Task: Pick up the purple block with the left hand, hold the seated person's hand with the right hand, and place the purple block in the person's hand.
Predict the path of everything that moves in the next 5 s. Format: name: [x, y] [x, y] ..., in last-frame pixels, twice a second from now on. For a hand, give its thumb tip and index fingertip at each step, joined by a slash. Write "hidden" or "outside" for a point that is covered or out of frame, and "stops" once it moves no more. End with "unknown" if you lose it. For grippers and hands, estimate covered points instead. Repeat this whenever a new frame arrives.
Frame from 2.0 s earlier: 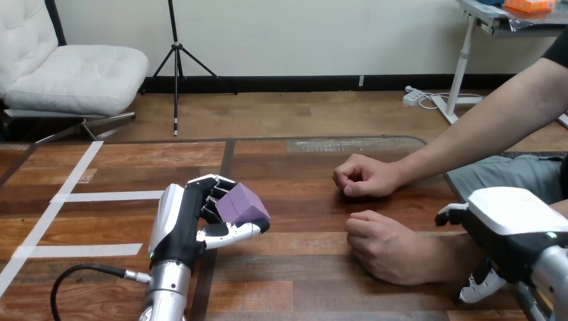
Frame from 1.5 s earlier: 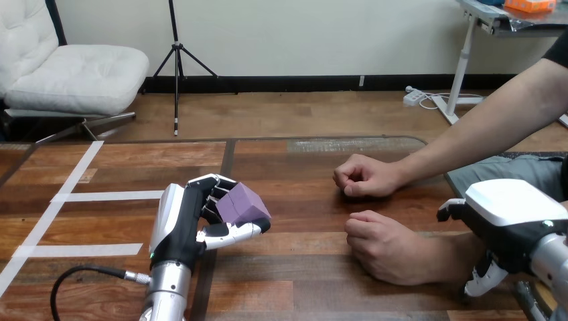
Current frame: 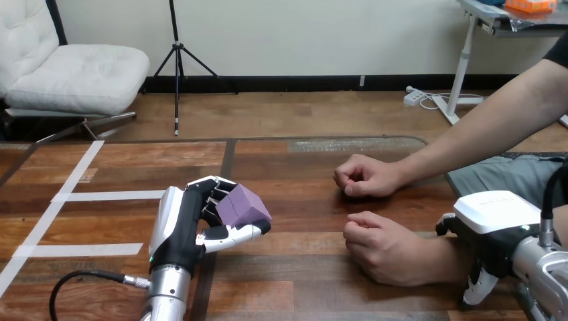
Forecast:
right robot hand: [467, 304]/[438, 232] [465, 301]/[437, 234] [463, 298]/[437, 236] [461, 292]/[439, 236] [458, 286]/[439, 235] [454, 285]/[438, 235] [454, 284]/[440, 234] [453, 283]/[441, 233] stops

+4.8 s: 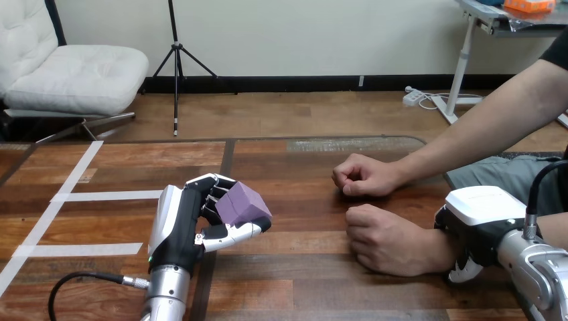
purple block: [244, 207] [244, 207] [244, 207] [244, 207] [243, 207] [242, 207] [244, 206] [248, 206] [263, 210] [292, 211] [310, 204]
left robot hand: [269, 223]/[237, 183] [269, 223]/[237, 183] [269, 223]/[237, 183] [269, 223]/[237, 183] [268, 223]/[236, 183] [268, 223]/[236, 183] [270, 223]/[238, 183] [273, 222]/[241, 182] [288, 225]/[257, 185] [314, 228]/[285, 184] [333, 223]/[304, 177]
right robot hand: [449, 279]/[438, 231] [451, 280]/[439, 231] [451, 280]/[439, 231] [451, 277]/[441, 230] [453, 275]/[443, 228] [454, 273]/[446, 227] [454, 273]/[446, 227] [453, 274]/[446, 227] [449, 278]/[446, 228] [445, 270]/[442, 222] [437, 262]/[432, 211]
human hand on the right: [349, 210]/[349, 226] [351, 209]/[350, 225] [351, 208]/[350, 224] [351, 204]/[348, 219] [356, 197]/[346, 210] [360, 193]/[344, 206] [360, 193]/[343, 206] [359, 194]/[341, 207] [356, 197]/[333, 217] [347, 192]/[313, 244] [344, 189]/[305, 266]

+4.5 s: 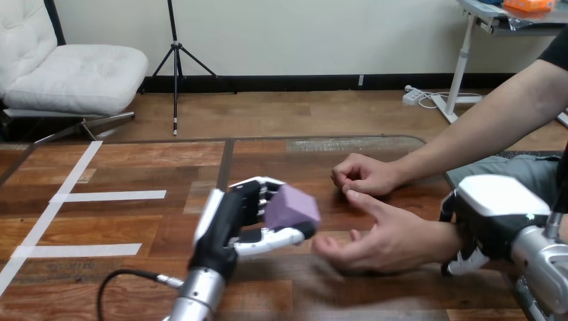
purple block: [292, 211] [310, 204] [315, 203] [316, 203] [316, 204] [317, 206] [314, 210] [310, 214] [307, 218] stops
left robot hand: [314, 228]/[285, 184] [333, 223]/[304, 177] [338, 222]/[309, 176] [340, 222]/[310, 176] [340, 223]/[311, 176] [341, 225]/[311, 179] [338, 225]/[309, 180] [335, 226]/[305, 181] stops
right robot hand: [445, 270]/[442, 222] [437, 262]/[432, 211] [431, 258]/[426, 204] [426, 254]/[420, 196] [422, 253]/[415, 194] [417, 250]/[408, 191] [409, 246]/[399, 187] [401, 243]/[390, 184] [393, 239]/[381, 181] [389, 239]/[377, 182] [388, 239]/[374, 182]
human hand on the right: [347, 192]/[313, 244] [344, 189]/[305, 266] [340, 183]/[299, 262] [336, 176]/[292, 251] [333, 176]/[290, 249] [327, 179]/[288, 251] [316, 181]/[283, 253] [303, 184]/[277, 254] [290, 187]/[272, 255] [287, 190]/[270, 256] [288, 192]/[271, 257]

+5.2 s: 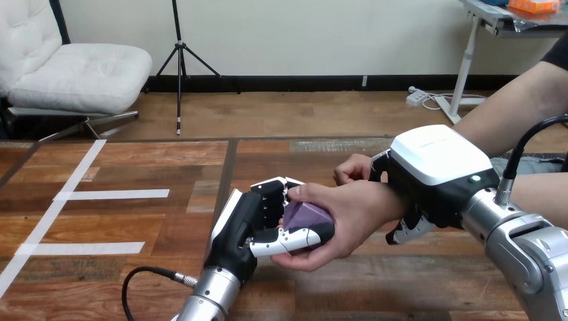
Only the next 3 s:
left robot hand: [334, 229]/[304, 184] [335, 231]/[311, 184] [337, 231]/[315, 182] [338, 231]/[320, 179] [339, 230]/[322, 177] stops
right robot hand: [388, 239]/[373, 182] [390, 239]/[370, 182] [390, 238]/[369, 181] [390, 237]/[368, 180] [389, 236]/[368, 178] [387, 234]/[370, 173] [386, 232]/[371, 168]

